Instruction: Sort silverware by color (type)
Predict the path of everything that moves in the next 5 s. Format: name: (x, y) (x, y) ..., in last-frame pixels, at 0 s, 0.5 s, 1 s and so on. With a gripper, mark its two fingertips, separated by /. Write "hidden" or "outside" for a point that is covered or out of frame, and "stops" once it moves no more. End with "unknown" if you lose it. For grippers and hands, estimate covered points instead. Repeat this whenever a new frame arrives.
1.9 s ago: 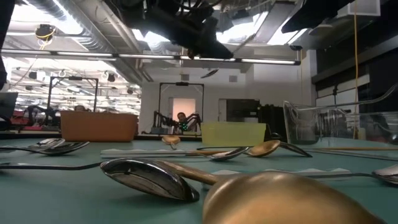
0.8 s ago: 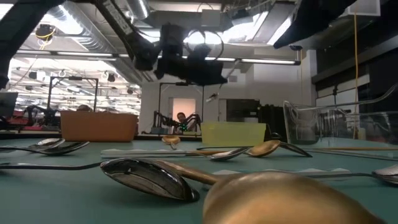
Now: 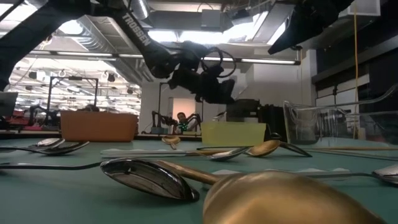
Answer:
white-handled silver spoon: (228, 108) (229, 110) (228, 111) (228, 112) (228, 113) (228, 114) (230, 119) hidden hidden hidden hidden
robot's left gripper: (233, 102)/(234, 102) (229, 110)/(229, 110) (227, 112)/(229, 111) (230, 109)/(231, 108) (229, 113)/(230, 113) (229, 113)/(230, 113) (227, 115)/(230, 114) (226, 116)/(230, 115) (228, 89)/(231, 88) (210, 45)/(212, 43) outside

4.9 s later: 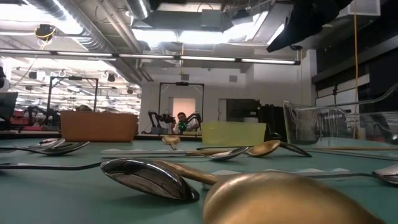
gold spoon: (238, 151) (238, 151) (238, 151) (238, 151) (238, 151) (238, 151) (238, 151) (237, 150) (235, 149) (224, 129) (221, 87)
robot's left gripper: (185, 2)/outside outside (161, 23)/(158, 17) (152, 54)/(148, 49) (156, 47)/(152, 42) (156, 47)/(152, 43) (156, 47)/(152, 43) (156, 47)/(152, 43) (156, 47)/(152, 43) (159, 48)/(156, 43) (173, 18)/(171, 12)
robot's right gripper: (269, 46)/(269, 47) (249, 33)/(247, 37) (236, 84)/(234, 86) (222, 100)/(220, 101) (228, 140)/(226, 139) (229, 147)/(226, 147) (235, 152)/(232, 151) (233, 152)/(232, 152) (232, 151)/(232, 151) (222, 132)/(222, 132) (223, 69)/(223, 69)

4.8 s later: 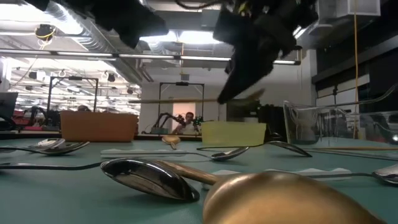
gold spoon: (210, 100) (238, 68) (266, 36) (291, 21) (312, 31) (333, 42) (350, 61) (359, 93) (362, 112) (361, 121) (359, 137)
robot's left gripper: (167, 32)/(165, 27) (174, 15)/(172, 10) (176, 19)/(174, 14) (179, 25)/(177, 20) stops
robot's right gripper: (218, 96)/(218, 96) (235, 36)/(235, 36) (270, 20)/(270, 20) (300, 25)/(300, 25) (322, 32)/(322, 32) (337, 20)/(337, 20) (366, 59)/(366, 59) (385, 97)/(385, 97) (391, 103)/(391, 103) (384, 109)/(384, 109) (393, 137)/(393, 137)

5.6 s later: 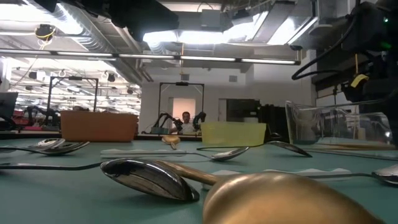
robot's right gripper: outside outside outside outside outside outside (322, 27)/(324, 33) (283, 12)/(282, 19) (259, 48)/(257, 51) (252, 93)/(252, 93) (248, 127)/(249, 127)

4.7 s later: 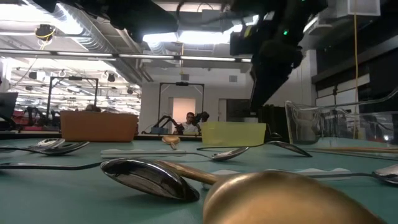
dark silver spoon: (262, 147) (262, 147) (262, 147) (264, 147) (265, 147) (246, 136) (208, 99) (183, 75) (160, 55) (155, 50) (152, 45)
robot's left gripper: (177, 28)/(176, 24) (177, 28)/(176, 24) (177, 28)/(176, 24) (177, 28)/(176, 24) (177, 27)/(176, 23) outside (155, 31)/(156, 25) (150, 42)/(152, 35) (149, 43)/(151, 36) (147, 45)/(150, 37) (143, 44)/(146, 36)
robot's right gripper: (251, 108)/(251, 108) (250, 136)/(250, 135) (252, 139)/(252, 139) (258, 150)/(257, 149) (257, 150)/(257, 149) (249, 143)/(249, 143) (206, 98)/(206, 98) (181, 77)/(181, 77) (163, 58)/(163, 58) (157, 49)/(157, 49) (153, 42)/(153, 42)

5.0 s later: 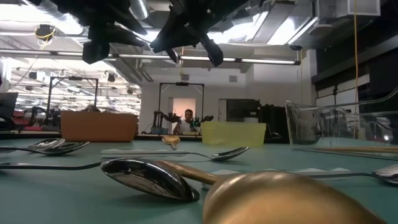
dark silver spoon: (152, 45) (153, 46) (154, 47) (154, 47) (151, 49) (149, 62) (138, 77) (126, 91) (113, 105) (109, 107) hidden
robot's left gripper: (143, 44)/(146, 36) (144, 49)/(147, 41) (150, 54)/(153, 47) (151, 52)/(151, 52) (152, 53)/(152, 53) (157, 71)/(157, 71) (150, 88)/(150, 88) (126, 103)/(126, 103) (106, 111)/(106, 111) (100, 112)/(100, 112) (95, 122)/(95, 122)
robot's right gripper: (153, 42)/(153, 42) (154, 43)/(154, 43) (155, 44)/(155, 44) (155, 45)/(155, 44) (157, 48)/(152, 40) (167, 23)/(163, 15) (204, 27)/(200, 21) (215, 38)/(211, 33) stops

